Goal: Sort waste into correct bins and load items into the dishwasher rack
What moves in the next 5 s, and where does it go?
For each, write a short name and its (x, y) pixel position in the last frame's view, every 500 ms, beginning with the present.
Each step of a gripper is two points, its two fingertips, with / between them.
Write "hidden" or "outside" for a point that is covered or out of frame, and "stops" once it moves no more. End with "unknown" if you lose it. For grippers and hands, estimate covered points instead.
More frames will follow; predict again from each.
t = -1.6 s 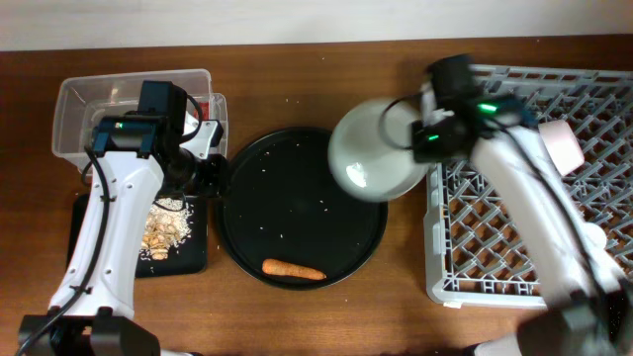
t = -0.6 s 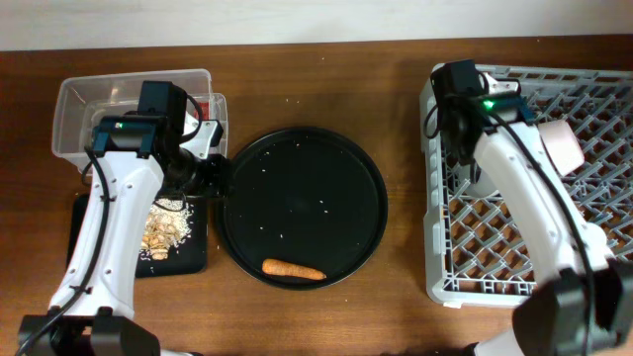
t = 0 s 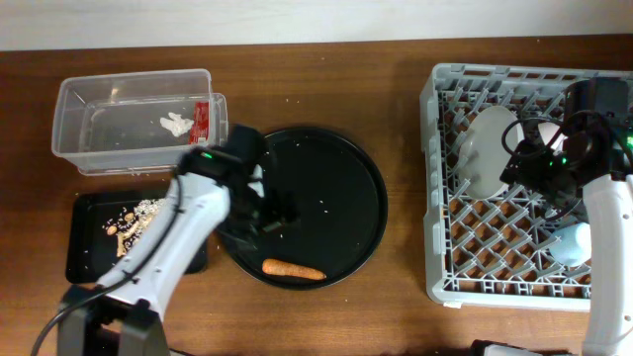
orange carrot: (293, 269) (297, 263) (300, 258) (301, 255) (299, 255) (298, 258) (275, 255) (207, 245) (140, 234) (121, 252) (117, 269)
robot's left gripper: (255, 246)/(300, 225) (280, 284)/(315, 251) (278, 261)/(293, 245) (281, 259)/(293, 248) (240, 188)/(251, 180) (282, 250)/(301, 240) (293, 259)/(307, 252) (290, 234)/(297, 230) (135, 222)/(141, 214) (113, 261)/(118, 254) (108, 265)/(125, 240)

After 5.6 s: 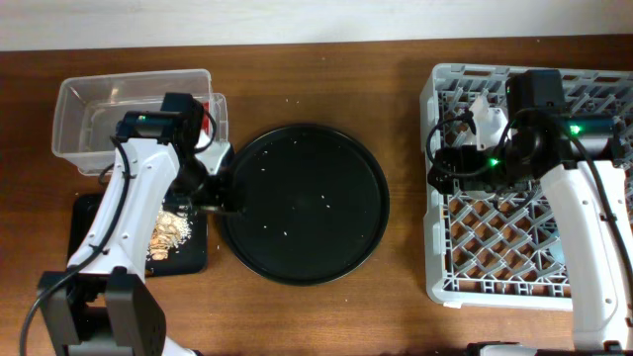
robot's left gripper: (198, 214)/(246, 215) (176, 204)/(230, 212) (161, 232)/(221, 243) (161, 232)/(221, 244) (161, 232)/(221, 244) (161, 232)/(222, 244) (161, 232)/(222, 244) (165, 244)/(224, 254) (182, 221)/(235, 230) stops
robot's right gripper: (430, 180)/(479, 179) (451, 200)/(507, 197) (453, 233)/(508, 230) (460, 238)/(518, 234) (450, 209)/(505, 203) (442, 218)/(493, 212) stops

